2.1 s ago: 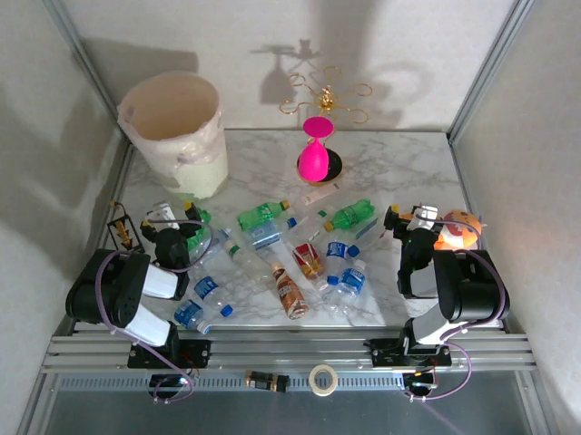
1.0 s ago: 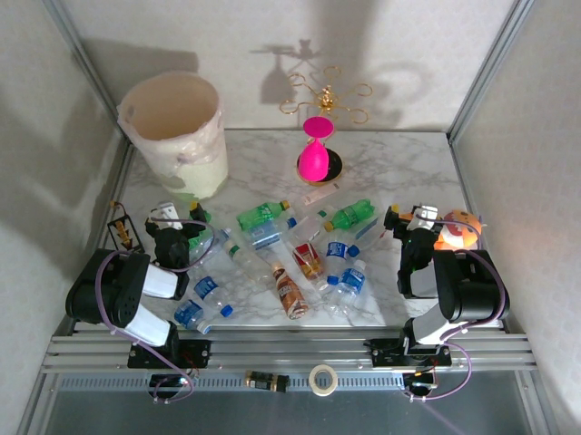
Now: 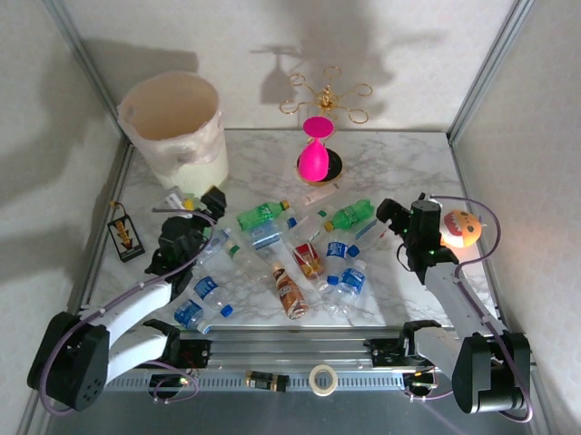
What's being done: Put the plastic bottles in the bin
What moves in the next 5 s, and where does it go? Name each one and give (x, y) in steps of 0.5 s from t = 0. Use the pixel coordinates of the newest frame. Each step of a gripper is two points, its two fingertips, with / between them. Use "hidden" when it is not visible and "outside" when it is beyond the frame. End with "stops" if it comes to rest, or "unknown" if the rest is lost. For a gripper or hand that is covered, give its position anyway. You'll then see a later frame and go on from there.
clear bottle with blue cap: (369, 236) (369, 236) (370, 235) (369, 232) (365, 222) (353, 213) (329, 206) (318, 201) (311, 196) (270, 162) (206, 108)
robot's left gripper: (190, 200)/(213, 187) (259, 210)/(284, 205) (264, 213)/(289, 209) (256, 213)/(281, 208) (257, 211)/(283, 207) (294, 206)/(316, 212) (316, 214)/(336, 222) (321, 215)/(338, 221) (318, 215)/(330, 219) (273, 188)/(287, 190) (202, 125)/(219, 122)
robot's right gripper: (387, 205)/(412, 222) (372, 216)/(390, 237) (372, 219)/(387, 240) (374, 224)/(386, 240) (377, 211)/(387, 224) (348, 192)/(359, 200) (326, 195)/(336, 200) (324, 195)/(334, 200) (323, 190)/(340, 199) (337, 180)/(362, 192) (343, 195)/(368, 207)

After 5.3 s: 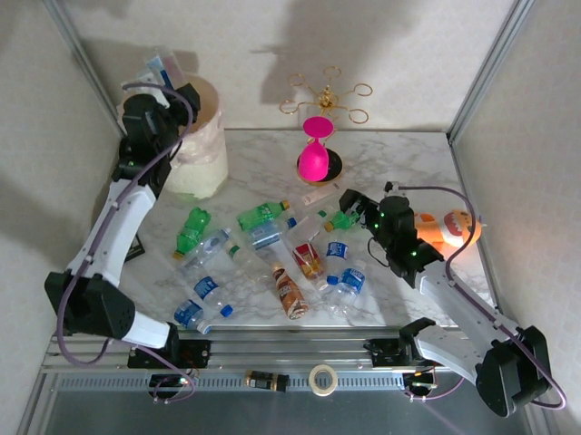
green bottle with yellow cap: (350, 216) (350, 216) (350, 216) (350, 216) (350, 216) (350, 217) (352, 218) (355, 216) (359, 196) (361, 196) (361, 201)
robot's left gripper: (171, 93)/(188, 87) (166, 103)/(183, 96) (159, 109)/(190, 95) (186, 133)/(217, 123) (224, 196)/(246, 189) (246, 216)/(268, 209) (238, 218)/(260, 210) (236, 217)/(259, 209) (243, 218)/(265, 213) (286, 214)/(306, 217) (335, 225)/(350, 232)
robot's right gripper: (348, 194)/(373, 207) (355, 203)/(379, 216) (360, 206)/(383, 219) (361, 209)/(385, 225) (361, 205)/(382, 224) (350, 200)/(370, 219) (350, 207)/(365, 225) (354, 208)/(364, 222) (355, 188)/(365, 200) (357, 183)/(369, 192) (353, 194)/(364, 202)

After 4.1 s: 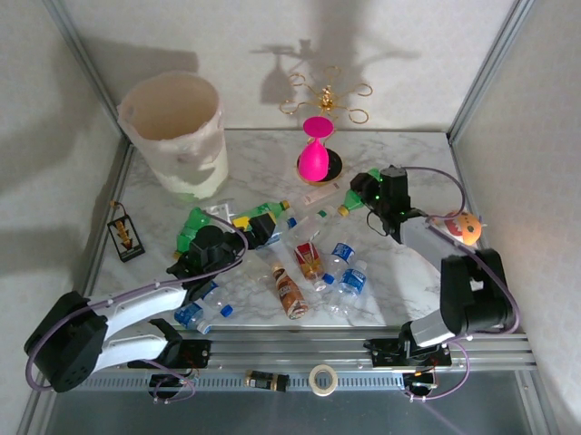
green bottle with yellow cap: (360, 191) (361, 197) (361, 202) (357, 201) (345, 191) (333, 180) (254, 116) (169, 73) (161, 79) (172, 109) hidden
robot's left gripper: (249, 218)/(271, 214) (300, 216)/(319, 221) (338, 227)/(353, 234) (348, 235)/(352, 237) (346, 233)/(350, 235) (325, 218)/(331, 220) (255, 151)/(262, 151) (184, 109)/(191, 106) (174, 112)/(181, 108) (168, 117)/(192, 106) (165, 116)/(194, 102)
robot's right gripper: (357, 181)/(368, 193) (356, 186)/(368, 195) (352, 196)/(363, 203) (352, 197)/(363, 204) (348, 193)/(367, 205) (354, 188)/(372, 198) (351, 196)/(369, 207) (350, 201)/(368, 213) (353, 205)/(372, 216) stops

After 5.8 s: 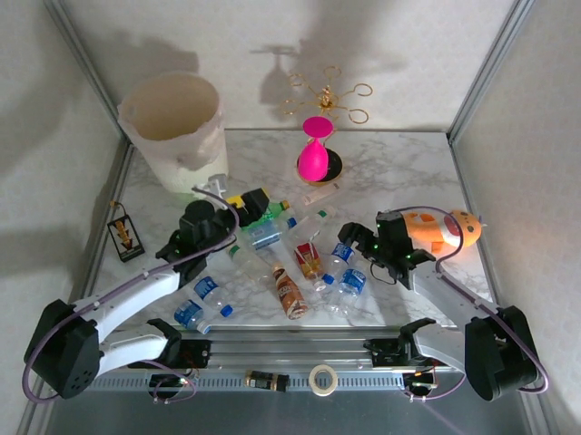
blue-label bottle with blue cap: (340, 256) (340, 256) (340, 255) (339, 244) (336, 225) (327, 216) (320, 216) (304, 201) (266, 158) (228, 114) (191, 88)
robot's left gripper: (242, 196)/(264, 190) (258, 213)/(278, 207) (252, 220)/(272, 213) (243, 224)/(263, 217) (265, 224)/(284, 223) (299, 227)/(316, 233) (312, 225)/(328, 231) (320, 227)/(327, 229) (299, 207)/(307, 209) (251, 139)/(263, 140) (180, 93)/(194, 89)
robot's right gripper: (343, 234)/(366, 248) (338, 239)/(359, 252) (336, 237)/(353, 248) (336, 225)/(350, 234) (339, 196)/(353, 203) (321, 194)/(332, 199) (314, 198)/(325, 202) (313, 200)/(325, 204) (326, 189)/(348, 196) (331, 203)/(354, 212) (336, 203)/(360, 211)

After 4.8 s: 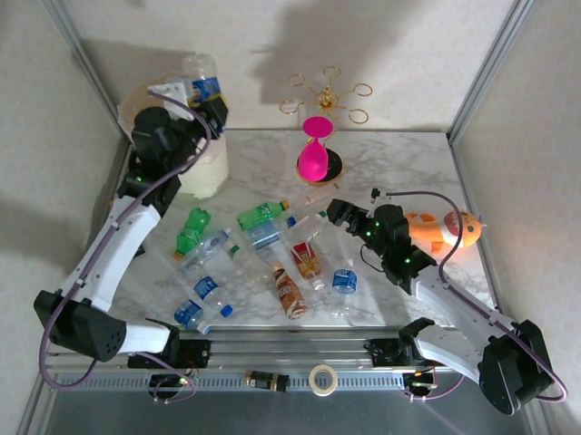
blue-label bottle with blue cap: (205, 88) (170, 89) (177, 104) hidden hidden hidden hidden hidden hidden hidden hidden
blue-label bottle with white cap: (343, 288) (343, 288) (343, 288) (343, 288) (343, 288) (343, 288) (343, 288) (343, 288) (345, 285) (334, 242) (319, 210)
robot's left gripper: (207, 97)/(221, 96) (168, 99)/(182, 94) (168, 110)/(184, 104) (156, 106)/(188, 93) (201, 130)/(232, 124) (255, 197)/(280, 201) (272, 220)/(297, 223) (271, 216)/(296, 218) (267, 212)/(291, 212) (275, 219)/(297, 221) (286, 221)/(307, 230)
robot's right gripper: (332, 203)/(356, 211) (340, 203)/(365, 213) (341, 207)/(366, 216) (343, 208)/(368, 218) (345, 209)/(371, 220) (340, 230)/(369, 240) (336, 264)/(367, 270) (331, 279)/(359, 285) (332, 279)/(351, 284) (324, 239)/(340, 245) (308, 199)/(323, 202)

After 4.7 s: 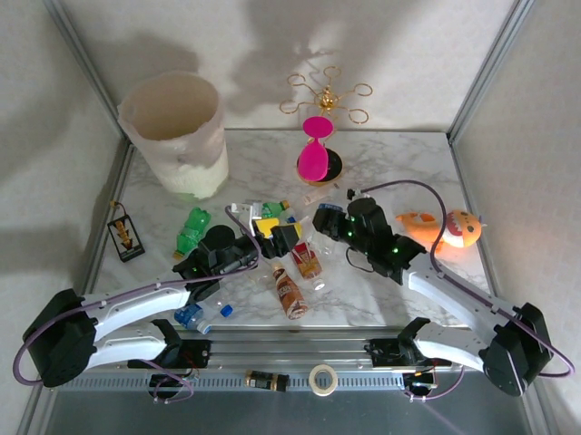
blue-label bottle with white cap: (327, 223) (313, 201) (310, 198) (286, 180) (261, 162) (218, 107) (175, 79) (169, 95) hidden hidden hidden
robot's left gripper: (279, 220)/(299, 225) (294, 217)/(316, 226) (304, 220)/(320, 227) (303, 220)/(316, 225) (275, 206)/(289, 210) (214, 131)/(234, 129) (172, 105)/(192, 100) (164, 113)/(184, 107) (153, 104)/(187, 93) (162, 148)/(193, 138) (223, 214)/(242, 204)
robot's right gripper: (318, 215)/(333, 220) (304, 194)/(318, 197) (301, 194)/(315, 196) (298, 193)/(319, 196) (318, 187)/(345, 190) (327, 207)/(355, 211) (327, 208)/(355, 212) (337, 210)/(365, 215) (337, 211)/(365, 216) (318, 221)/(345, 223) (301, 254)/(328, 250)

